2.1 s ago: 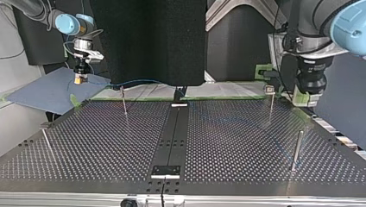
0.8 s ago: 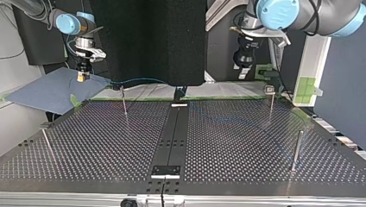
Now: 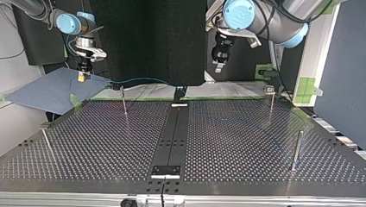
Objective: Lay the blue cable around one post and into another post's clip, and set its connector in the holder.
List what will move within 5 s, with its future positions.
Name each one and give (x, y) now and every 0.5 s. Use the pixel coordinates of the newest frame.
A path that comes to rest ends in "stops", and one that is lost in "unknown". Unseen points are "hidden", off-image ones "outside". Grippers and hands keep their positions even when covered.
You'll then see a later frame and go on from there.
robot's left gripper: (216, 67) (194, 70) (170, 73) (148, 73) (143, 82) (162, 82) (160, 80) (162, 77) (168, 71) (172, 64) (170, 69)

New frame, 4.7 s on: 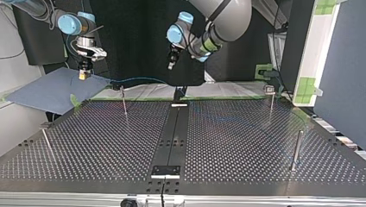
robot's left gripper: (170, 66) (169, 73) (168, 79) (168, 81) (167, 88) (167, 89) (168, 90) (167, 90) (166, 90) stops

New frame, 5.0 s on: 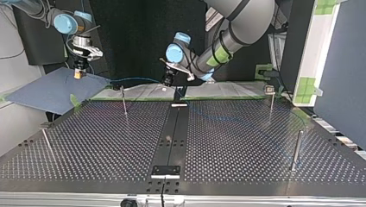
robot's right gripper: (80, 75) (80, 75) (79, 75) (77, 74) (76, 74) (74, 73) (74, 73) (74, 73) (73, 73) (70, 72) (70, 72)

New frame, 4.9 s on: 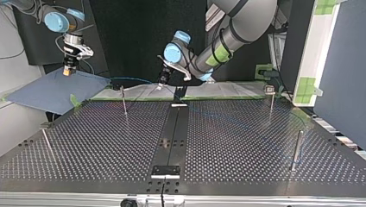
blue cable: (198, 113) (198, 112) (198, 112) (198, 112) (198, 112) (197, 113) (196, 120) (196, 115) (197, 113) (196, 118) (196, 118)

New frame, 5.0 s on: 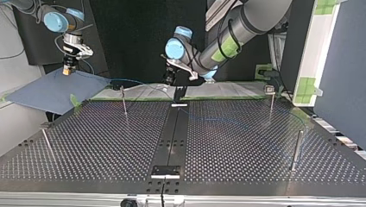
robot's left gripper: (166, 89) (167, 90) (167, 89) (161, 84) (159, 85) (161, 88) (161, 90) (161, 90) (160, 90) (159, 90) (157, 87)

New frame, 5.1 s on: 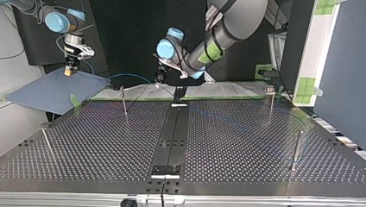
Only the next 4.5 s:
robot's left gripper: (157, 86) (155, 84) (149, 83) (148, 86) (153, 90) (155, 92) (157, 93) (157, 94) stops
robot's right gripper: (71, 72) (63, 71) (57, 73) (62, 75) (67, 75) (69, 76) (69, 77) (71, 77) (70, 79) (70, 82)

